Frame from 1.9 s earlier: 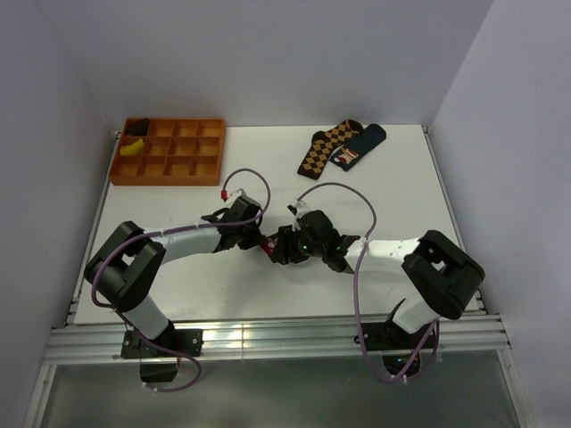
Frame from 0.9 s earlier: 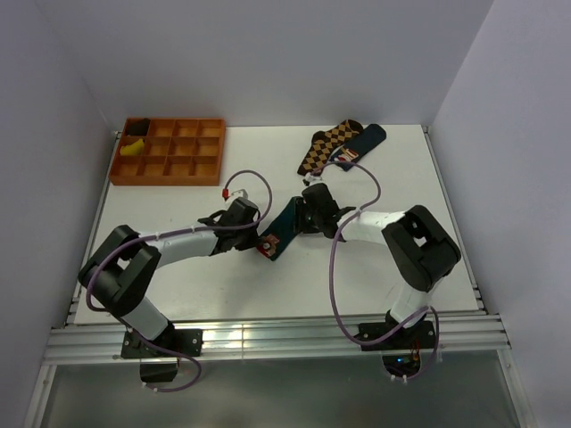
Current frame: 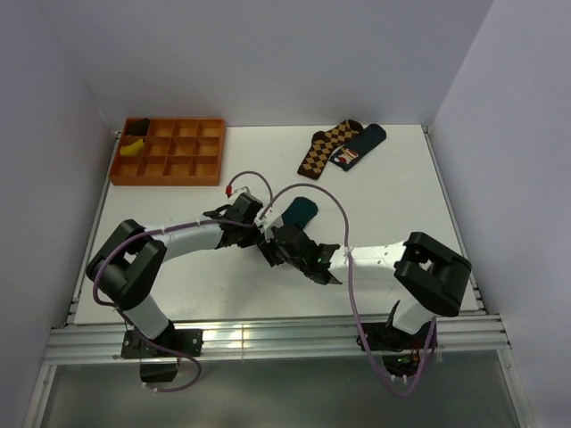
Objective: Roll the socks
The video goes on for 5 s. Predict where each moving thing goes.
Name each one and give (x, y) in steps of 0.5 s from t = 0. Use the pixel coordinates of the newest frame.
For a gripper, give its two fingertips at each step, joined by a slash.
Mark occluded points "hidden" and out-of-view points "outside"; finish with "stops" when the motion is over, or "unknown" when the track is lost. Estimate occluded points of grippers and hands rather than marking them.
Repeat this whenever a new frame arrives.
robot's right gripper: (261, 249)/(272, 238) (272, 256)/(283, 246) (268, 254)/(279, 243) (263, 256)/(273, 245) (264, 256)/(272, 247) (267, 255)/(275, 248) (270, 256)/(278, 249) (268, 256)/(276, 248) (265, 255)/(273, 247) (268, 253)/(268, 253) (269, 255)/(269, 255)

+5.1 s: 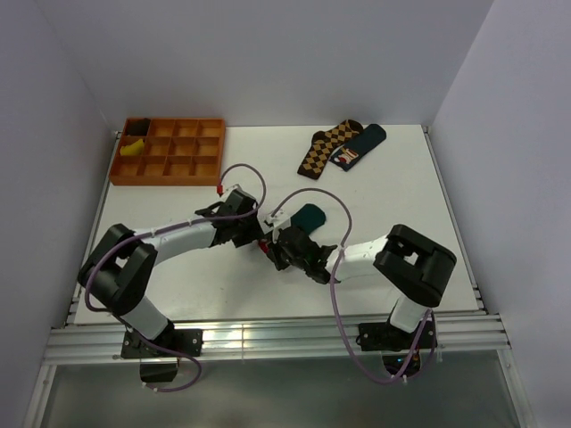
robot's left gripper: (252, 240)/(263, 234) (247, 236)/(258, 229) (258, 243)/(269, 236) (261, 245)/(271, 238) (262, 246)/(273, 239) (265, 247)/(275, 240) (270, 245)/(273, 243) (273, 242)/(273, 242) (269, 243)/(269, 243) stops
robot's right gripper: (269, 254)/(269, 254) (278, 255)/(278, 255) (282, 254)/(282, 254) (282, 254)/(282, 254) (282, 254)/(282, 254) (282, 254)/(282, 254) (282, 254)/(282, 254) (285, 247)/(292, 247) (282, 255)/(295, 247) (267, 264)/(278, 252) (267, 262)/(278, 251)

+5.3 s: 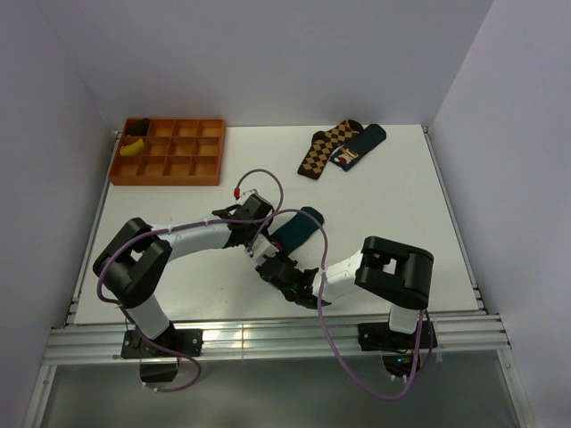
dark green sock with red pattern: (294, 232) (290, 232) (285, 234) stops
robot's left gripper: (269, 244)/(269, 244) (251, 242)/(268, 234) (244, 237)/(260, 225) (249, 246)/(264, 236) (250, 249)/(265, 240) (254, 246)/(265, 238) (259, 243)/(260, 243) stops
robot's right gripper: (274, 254)/(274, 254) (271, 254)/(272, 254) (269, 253)/(269, 253) (267, 255)/(267, 255) (268, 254)/(268, 254) (269, 254)/(269, 254) (270, 254)/(270, 254) (277, 240)/(286, 237) (272, 256)/(283, 246) (263, 265)/(273, 252) (269, 257)/(270, 256)

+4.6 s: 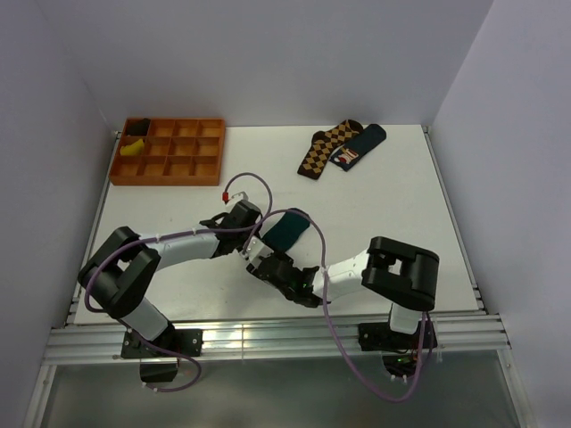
dark green sock with red pattern: (283, 235) (284, 235) (280, 233) (274, 233) (272, 232) (272, 232) (272, 231) (272, 230) (274, 230) stops
robot's left gripper: (262, 244)/(262, 244) (262, 243)/(262, 243) (241, 244)/(259, 233) (233, 244)/(248, 232) (237, 250)/(251, 239) (241, 248)/(254, 237) (246, 245)/(255, 237) (253, 242)/(255, 239) (255, 241)/(258, 239) stops
robot's right gripper: (263, 265)/(273, 252) (269, 257)/(269, 257) (265, 256)/(265, 256) (260, 254)/(260, 254) (262, 254)/(262, 254) (264, 252)/(264, 252) (264, 253)/(264, 253) (266, 250)/(270, 250) (270, 250)/(280, 242) (263, 257)/(274, 245) (263, 260)/(273, 248)

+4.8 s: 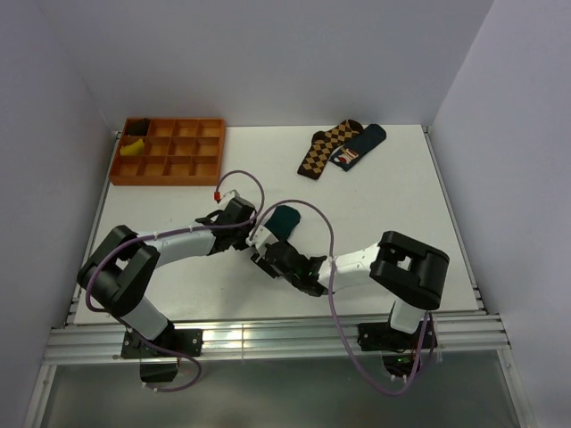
robot's left gripper: (256, 241)/(260, 239) (257, 241)/(261, 240) (247, 245)/(262, 237) (235, 242)/(250, 232) (242, 245)/(256, 235) (245, 245)/(256, 236) (251, 243)/(254, 240) (256, 239)/(260, 237) stops
robot's right gripper: (264, 259)/(275, 247) (267, 255)/(270, 252) (267, 252)/(268, 252) (266, 249)/(266, 249) (264, 250)/(265, 250) (265, 251)/(266, 250) (265, 250)/(267, 250) (266, 245)/(278, 236) (259, 259)/(271, 245) (260, 256)/(271, 242) (262, 254)/(268, 246)

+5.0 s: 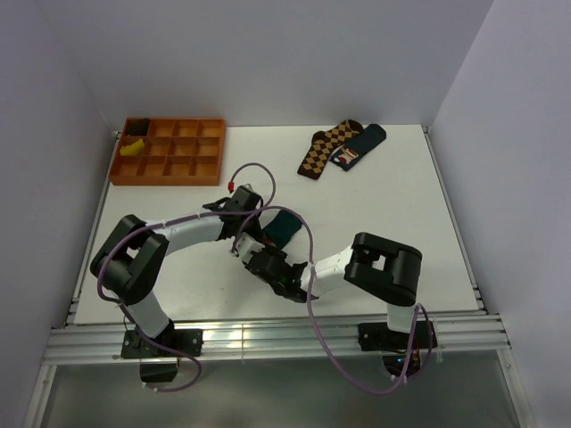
dark green sock with red pattern: (278, 232) (276, 230) (256, 242) (245, 248) (243, 249) (243, 249) (244, 245) (246, 242) (251, 242) (250, 244) (245, 247)
robot's left gripper: (259, 240)/(263, 239) (250, 238)/(261, 235) (223, 232)/(240, 220) (219, 256)/(232, 244) (221, 258)/(230, 247) (221, 259)/(228, 250) (227, 252)/(227, 251) (232, 240)/(232, 240) (236, 240)/(236, 240) (233, 244)/(233, 244) (226, 249)/(226, 249)
robot's right gripper: (262, 254)/(268, 246) (263, 248)/(263, 248) (249, 253)/(249, 253) (237, 259)/(237, 259) (234, 260)/(234, 260) (234, 261)/(234, 261) (234, 260)/(235, 260) (249, 255)/(256, 253) (257, 248)/(264, 247) (257, 238)/(264, 237) (254, 237)/(261, 236)

